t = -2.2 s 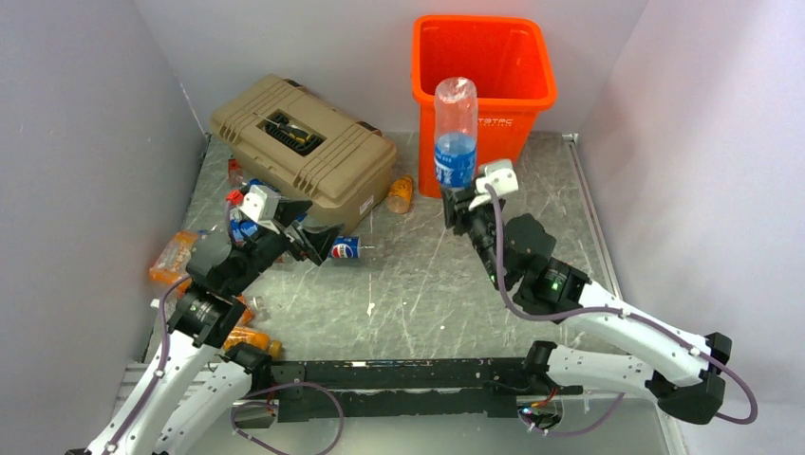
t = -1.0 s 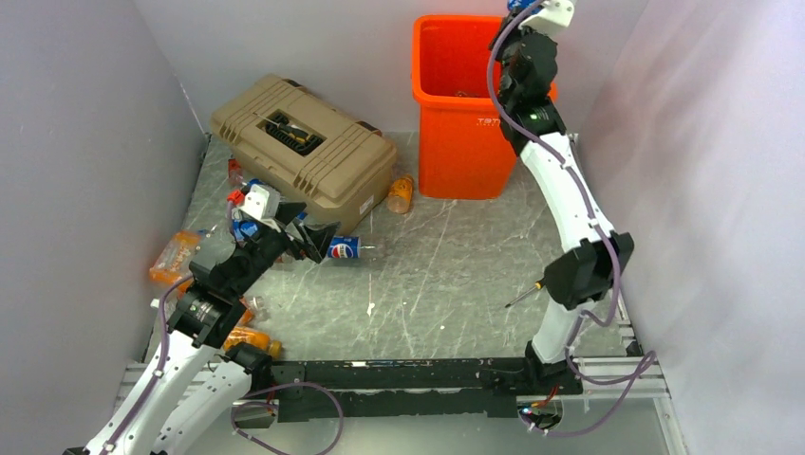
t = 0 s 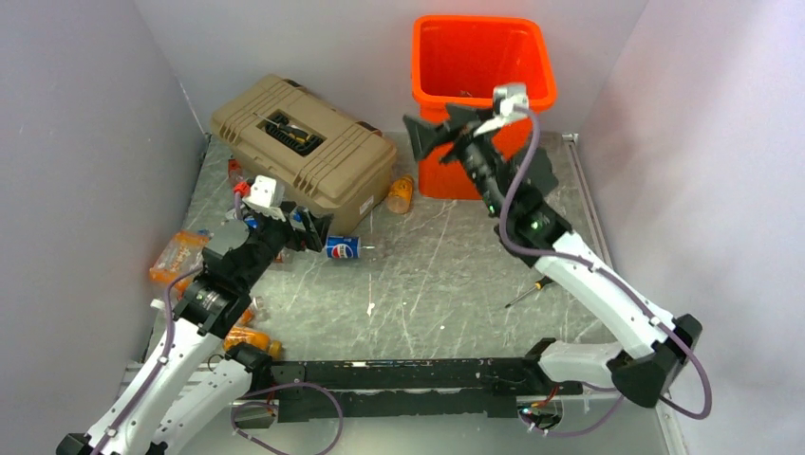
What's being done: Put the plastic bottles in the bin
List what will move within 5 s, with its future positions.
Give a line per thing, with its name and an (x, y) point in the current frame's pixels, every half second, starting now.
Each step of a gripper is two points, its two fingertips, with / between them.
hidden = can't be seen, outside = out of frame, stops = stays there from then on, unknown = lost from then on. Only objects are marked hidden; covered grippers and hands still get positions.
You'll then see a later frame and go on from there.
robot's left gripper: (295, 202)/(331, 213) (281, 204)/(319, 209) (288, 263)/(318, 247) (290, 279)/(314, 254) (312, 287)/(330, 260) (323, 269)/(336, 244) (312, 272)/(324, 246) (322, 272)/(334, 245) (326, 264)/(337, 236) (328, 258)/(336, 229) (330, 250)/(335, 225)
robot's right gripper: (405, 115)/(445, 104) (395, 271)/(421, 256) (395, 272)/(420, 256) (396, 269)/(423, 253) (401, 268)/(429, 253) (406, 271)/(434, 258) (406, 250)/(435, 243) (410, 252)/(440, 246) (422, 258)/(452, 255) (427, 261)/(457, 258) (429, 263)/(459, 260)

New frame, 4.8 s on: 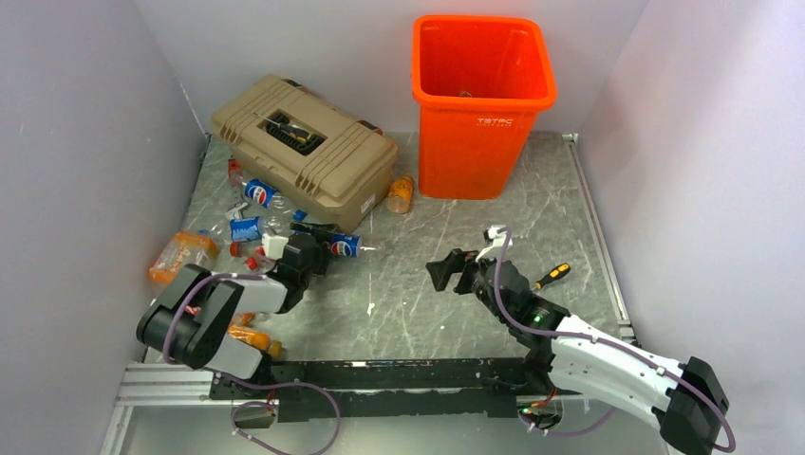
Pepsi bottle with blue cap: (341, 245) (338, 245) (331, 261) (332, 248) (333, 235) (334, 226) (337, 225) (343, 239) stops
robot's left gripper: (328, 254)/(334, 226) (330, 251)/(334, 233) (321, 261)/(329, 248) (299, 227)/(314, 226) (323, 208)/(339, 220) (329, 223)/(343, 236) (333, 220)/(345, 235) (342, 233)/(350, 251) (342, 235)/(350, 253) (342, 235)/(350, 253) (338, 228)/(352, 258)
robot's right gripper: (428, 263)/(458, 260) (431, 263)/(461, 260) (426, 263)/(457, 258) (410, 253)/(439, 245) (408, 247)/(439, 236) (403, 239)/(434, 224) (388, 261)/(410, 236) (381, 218)/(401, 191) (346, 205)/(367, 178) (336, 219)/(356, 196) (337, 213)/(345, 204)

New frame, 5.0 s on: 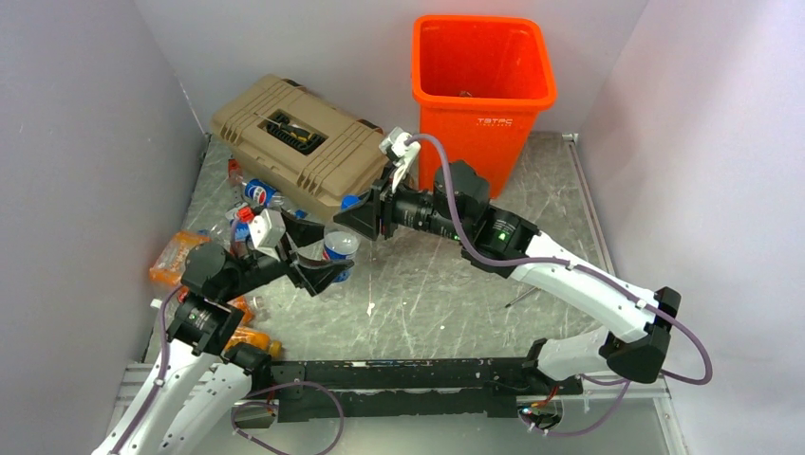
Pepsi bottle with blue cap: (341, 241) (397, 165) (452, 88) (486, 46) (485, 63) (473, 78) (464, 90) hidden hidden hidden hidden
robot's left gripper: (337, 228)/(353, 259) (302, 211)/(332, 236) (286, 209)/(320, 225) (275, 209)/(312, 222) (275, 209)/(312, 222) (277, 209)/(313, 223) (280, 209)/(316, 224) (278, 210)/(315, 221) (251, 217)/(293, 212) (238, 256)/(267, 231) (261, 267)/(275, 235)
robot's right gripper: (338, 213)/(345, 204) (447, 140)/(462, 134) outside (506, 15)/(519, 20) (502, 33)/(514, 38) (480, 46)/(502, 54) (473, 25)/(508, 39) (422, 108)/(460, 103) (416, 245)/(446, 239) (414, 260)/(440, 253) (415, 261)/(439, 253)

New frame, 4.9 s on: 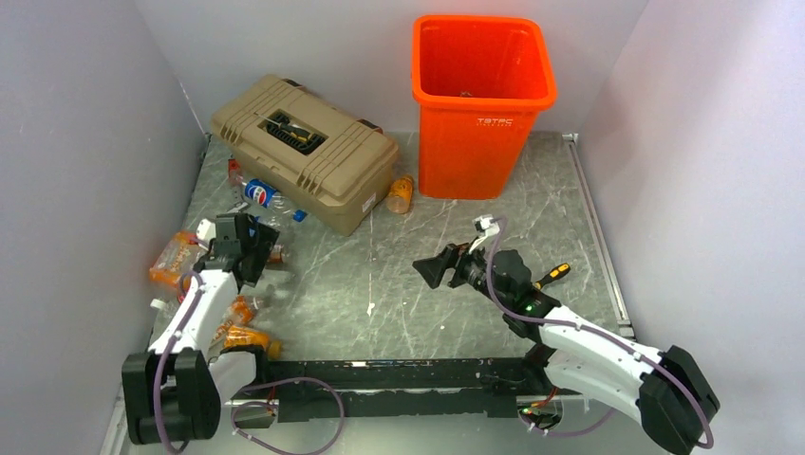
clear bottle with red cap: (264, 251) (263, 252) (262, 252) (261, 256) (261, 261) (260, 265) (295, 246) (332, 225) (356, 212) stops
robot's left gripper: (260, 268)/(275, 236) (267, 274)/(275, 242) (274, 266)/(279, 241) (268, 269)/(278, 238) (271, 270)/(279, 241) (271, 261)/(277, 240) (306, 204)/(320, 201) (351, 209)/(362, 230) (349, 214)/(361, 235) stops
robot's right gripper: (414, 262)/(438, 254) (419, 264)/(443, 256) (420, 263)/(444, 256) (416, 261)/(440, 253) (420, 258)/(443, 251) (421, 257)/(445, 249) (420, 245)/(447, 234) (420, 235)/(446, 226) (416, 231)/(438, 211) (375, 205)/(406, 177) (344, 207)/(380, 181)

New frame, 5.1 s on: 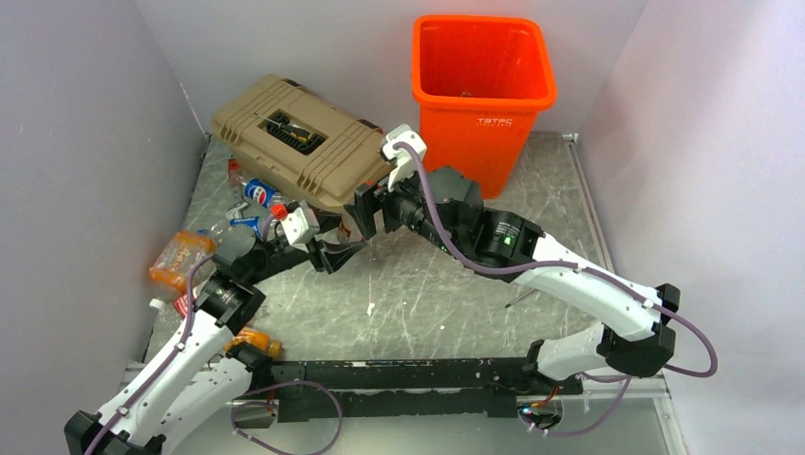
clear bottle with red cap: (356, 217) (363, 213) (382, 201) hidden hidden (487, 83) hidden hidden hidden hidden hidden
robot's left gripper: (355, 218)/(366, 241) (354, 218)/(366, 240) (339, 207)/(363, 241) (309, 191)/(344, 214) (299, 195)/(337, 213) (299, 195)/(337, 213) (302, 196)/(339, 214) (303, 197)/(340, 215) (299, 195)/(337, 210) (295, 196)/(333, 207) (305, 199)/(342, 211)
robot's right gripper: (346, 203)/(378, 180) (350, 195)/(367, 183) (378, 177)/(397, 166) (509, 8)/(538, 12) (510, 26)/(531, 31) (488, 61)/(505, 65) (476, 68)/(502, 75) (464, 42)/(505, 52) (414, 136)/(451, 128) (419, 222)/(455, 222) (441, 239)/(477, 242)

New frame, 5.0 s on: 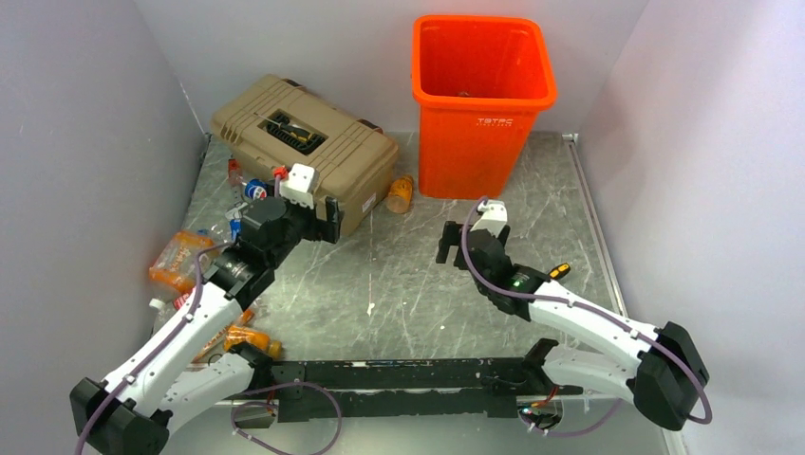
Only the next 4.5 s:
small orange juice bottle: (400, 192) (400, 192) hidden hidden hidden (400, 192) (400, 194) (409, 194) (405, 221) (390, 255)
robot's left gripper: (305, 199)/(342, 211) (335, 207)/(370, 214) (388, 203)/(419, 222) (393, 195)/(417, 218) (394, 193)/(412, 218) (393, 189)/(410, 212) (393, 192)/(406, 208) (401, 202)/(415, 221) (375, 214)/(394, 242) (373, 258)/(383, 290)
robot's right gripper: (442, 240)/(478, 243) (462, 243)/(496, 251) (469, 249)/(503, 257) (475, 253)/(507, 261) (477, 257)/(510, 265) (478, 258)/(511, 265) (478, 258)/(511, 266) (479, 256)/(512, 264) (470, 254)/(503, 258) (432, 249)/(451, 237)

